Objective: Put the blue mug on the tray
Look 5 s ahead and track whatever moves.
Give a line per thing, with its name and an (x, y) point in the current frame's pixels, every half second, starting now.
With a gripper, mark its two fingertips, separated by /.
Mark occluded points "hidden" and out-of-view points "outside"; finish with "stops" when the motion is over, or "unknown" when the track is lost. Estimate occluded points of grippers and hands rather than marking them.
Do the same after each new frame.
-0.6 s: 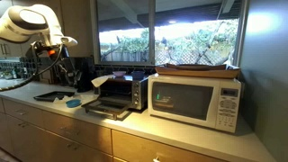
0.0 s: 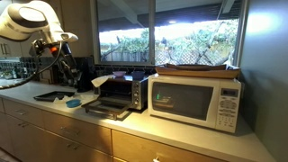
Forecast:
gripper: (77, 78)/(71, 80) (100, 54)/(93, 56) (111, 51)/(104, 51) (117, 48)/(107, 49) (120, 48)/(106, 47) (121, 48)/(108, 47) (138, 62)/(127, 62) (138, 68)/(128, 70) (138, 69)/(128, 70) (137, 72)/(130, 73) (132, 74)/(131, 74)

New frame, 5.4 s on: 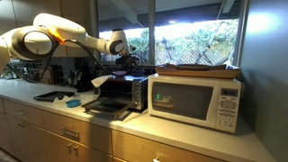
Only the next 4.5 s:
dark blue mug: (137, 73) (138, 61) (144, 49) (154, 45) (160, 51) (165, 56) (166, 61) (167, 64) (169, 66) (170, 68)
gripper: (133, 73)/(132, 73) (130, 61)/(130, 61) (142, 46)/(141, 46) (149, 43)/(148, 43) (158, 50)/(158, 51) (162, 54)/(161, 55) (161, 60)/(161, 60) (161, 63)/(160, 63) (163, 65)/(163, 65) (165, 61)/(161, 61)

